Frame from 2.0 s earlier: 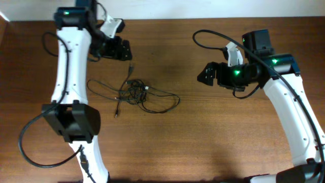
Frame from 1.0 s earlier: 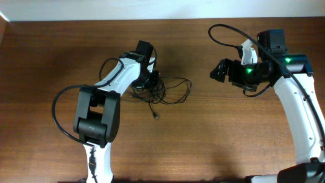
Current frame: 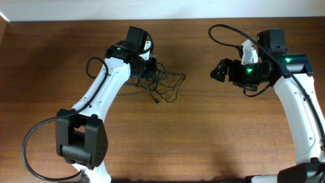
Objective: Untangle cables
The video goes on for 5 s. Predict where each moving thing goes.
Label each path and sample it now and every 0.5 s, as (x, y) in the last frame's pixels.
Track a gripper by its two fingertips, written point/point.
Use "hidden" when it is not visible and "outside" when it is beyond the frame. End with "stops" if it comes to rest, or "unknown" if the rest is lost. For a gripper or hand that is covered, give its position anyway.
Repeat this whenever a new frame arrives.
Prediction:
thin black cable: (154, 84) (146, 84) (146, 85) (147, 87) (148, 88) (164, 87) (155, 86) (155, 87) (155, 88) (158, 88) (157, 90)
thin black cable: (159, 83) (152, 83) (153, 84) (154, 86) (155, 87) (172, 85) (164, 84) (164, 86) (165, 88) stops
thick black USB cable: (155, 81) (148, 81) (149, 83) (150, 84) (151, 85) (169, 82) (162, 82) (160, 84) (157, 86) stops
robot's left gripper: (151, 72)/(151, 72) (144, 73)/(144, 73) (146, 76)/(146, 76) (146, 76)/(146, 76) (149, 78)/(149, 78) (166, 75)/(166, 75) (156, 72)/(156, 72) (140, 61)/(140, 61) (147, 70)/(154, 70) (155, 85)/(159, 84) (158, 86)/(158, 86)
robot's right gripper: (212, 74)/(233, 82) (212, 74)/(233, 82) (212, 74)/(233, 81) (212, 74)/(233, 81) (212, 72)/(233, 79) (197, 63)/(215, 70) (167, 65)/(181, 70) (187, 75)/(187, 75) (216, 79)/(240, 88) (219, 80)/(243, 89) (219, 79)/(243, 88)

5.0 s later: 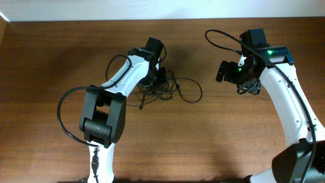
thin black cable: (157, 90) (169, 81) (167, 71) (167, 74) (179, 69) (203, 68) (178, 106) (180, 106) (181, 102) (180, 82) (173, 68)
thin black cable: (168, 88) (174, 80) (172, 66) (173, 70) (183, 66) (216, 67) (192, 101) (193, 100) (194, 98) (187, 83) (178, 72)
thick black USB cable: (158, 87) (174, 76) (174, 62) (174, 67) (184, 61) (221, 65) (195, 95) (196, 95) (197, 94) (188, 83) (178, 73)
robot's left gripper: (158, 86)/(158, 86) (167, 68)/(167, 68) (172, 53)/(172, 53) (126, 49)/(126, 49) (176, 46)/(176, 46) (113, 52)/(114, 52) (144, 49)/(152, 53) (186, 103)/(196, 105) (184, 93)/(184, 93) (175, 43)/(175, 43) (180, 33)/(180, 33)
robot's right gripper: (219, 79)/(243, 88) (192, 65)/(207, 72) (184, 61)/(188, 63) (211, 67)/(215, 69) (192, 57)/(200, 59) (230, 67)/(230, 67) (212, 57)/(237, 64) (252, 58)/(276, 71) (249, 59)/(273, 71) (197, 56)/(213, 63) (176, 54)/(188, 59)

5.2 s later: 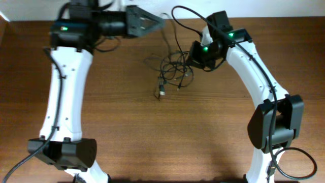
thin black cable: (170, 62) (129, 62) (157, 74) (155, 63) (152, 57) (166, 59) (160, 67) (147, 78) (134, 88) (127, 94) (127, 96)
thin black cable: (174, 67) (132, 64) (158, 84) (160, 72) (163, 64) (210, 65) (215, 69) (209, 75) (202, 80) (201, 83) (197, 80)
thick black USB cable: (174, 70) (136, 62) (159, 89) (163, 77) (168, 67) (229, 68) (225, 71) (203, 75) (180, 78) (175, 83) (175, 79)
robot's left gripper: (163, 22)/(163, 22) (110, 34)/(110, 34) outside outside (95, 22)/(95, 22) (32, 32)/(32, 32) (13, 37)/(13, 37) (61, 57)/(76, 52) (161, 60)/(170, 60) (181, 70)/(184, 70) (176, 83)/(176, 83)
robot's right gripper: (188, 62)/(188, 62) (219, 55)/(229, 59) (173, 56)/(187, 61) (148, 53)/(158, 49) (187, 49)/(188, 49) (295, 71)/(295, 71) (300, 74)/(300, 74) (243, 72)/(245, 73) (235, 75)/(262, 84) stops

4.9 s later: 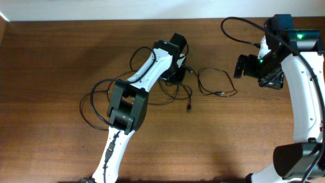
thin black cable: (123, 98) (138, 88) (146, 75) (137, 72) (127, 69) (138, 64) (153, 57) (128, 62) (127, 78) (136, 98) (144, 99)
thin black cable: (201, 84) (191, 68) (183, 62) (164, 69) (147, 74) (172, 73) (230, 82) (230, 87) (231, 91) stops
thick black USB cable: (175, 87) (181, 65) (188, 63) (172, 71) (158, 76) (194, 67) (273, 70) (276, 84) (276, 91) stops
robot's left gripper: (175, 82)/(177, 83) (181, 45)/(181, 45) (178, 12)/(178, 12) (129, 8)/(129, 8) outside (92, 2)/(92, 2) (49, 19)/(49, 19) outside (83, 37)/(83, 37) (147, 61)/(162, 74) (171, 87)/(178, 98)
robot's right gripper: (235, 76)/(262, 84) (215, 56)/(234, 63) (204, 52)/(204, 52) (208, 54)/(221, 57) (156, 65)/(170, 63) (211, 52)/(211, 52) outside outside (313, 72)/(313, 72) (309, 72)/(309, 72) (309, 71)/(309, 72)

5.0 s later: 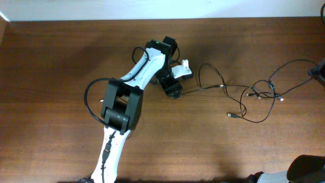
thin black cable: (145, 99) (130, 78) (92, 73) (46, 96) (41, 100) (47, 99) (52, 98) stops
thin black cable: (231, 91) (231, 89) (232, 87) (232, 87) (232, 87) (232, 87) (232, 87) (232, 87) (232, 87) (232, 87) (220, 76)
thick black USB cable: (275, 91) (271, 92) (266, 93) (262, 94) (260, 96) (259, 98) stops
robot's left gripper: (173, 87)/(179, 98) (165, 38)/(165, 38) outside outside (4, 97)/(29, 79) (73, 33)/(105, 31) (109, 30)/(138, 33) (109, 30)/(138, 33) (110, 33)/(139, 35) (188, 60)/(205, 67) (201, 66)/(201, 66)
robot's right gripper: (309, 71)/(309, 72) (304, 70)/(304, 70) (292, 75)/(292, 75) (291, 76)/(291, 76) (289, 75)/(292, 78) (278, 77)/(287, 82) (265, 85)/(289, 98) (265, 85)/(289, 98) (266, 83)/(290, 96) (254, 68)/(273, 82) (258, 71)/(277, 84)

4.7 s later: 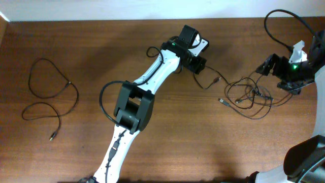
thin black cable: (232, 87) (212, 68) (173, 51) (108, 49) (107, 50) (46, 61) (37, 96) (38, 115) (37, 123) stops
thick black USB cable: (258, 99) (257, 96) (241, 90) (196, 81) (210, 68) (261, 67) (274, 71) (261, 71) (193, 79) (184, 81) (193, 80)
robot's left gripper: (192, 60)/(205, 67) (191, 40)/(191, 40) (125, 17)/(125, 17) (38, 8)/(38, 8) (50, 8)/(50, 8) (21, 3)/(21, 3) outside outside/(21, 57) (89, 47)/(115, 41) (150, 46)/(170, 51) (167, 72)/(190, 74)
robot's right gripper: (257, 70)/(277, 84) (256, 71)/(275, 83) (243, 67)/(255, 76) (201, 70)/(213, 77) (202, 84)/(202, 84) (290, 62)/(290, 62) (288, 68)/(288, 68) (285, 69)/(285, 69) (180, 69)/(187, 70) (204, 69)/(221, 75) (250, 61)/(267, 74)

